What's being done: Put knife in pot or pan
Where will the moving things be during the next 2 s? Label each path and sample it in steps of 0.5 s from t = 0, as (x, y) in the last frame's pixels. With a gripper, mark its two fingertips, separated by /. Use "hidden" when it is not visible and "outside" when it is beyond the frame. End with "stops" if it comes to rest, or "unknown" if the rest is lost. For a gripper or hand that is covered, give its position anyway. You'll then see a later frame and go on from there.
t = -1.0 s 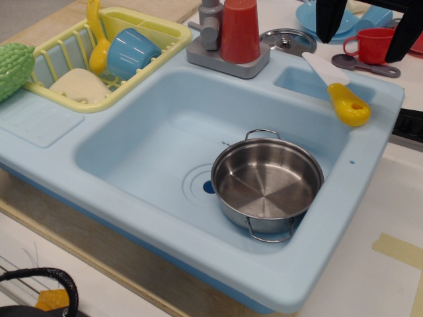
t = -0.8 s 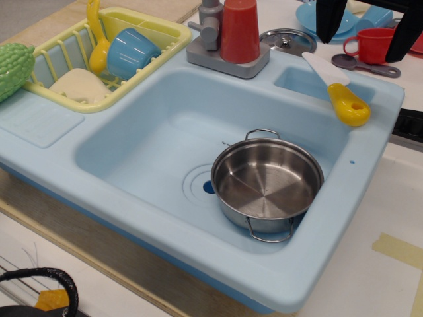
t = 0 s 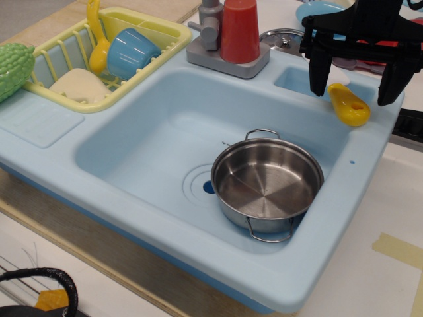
yellow-handled toy knife: (338, 90) (335, 93) (331, 98) (290, 118) (260, 162)
black robot gripper: (318, 96)/(385, 105) (312, 102)/(362, 108) (313, 111)/(347, 115) (267, 126)/(303, 131) (231, 143)/(274, 149)

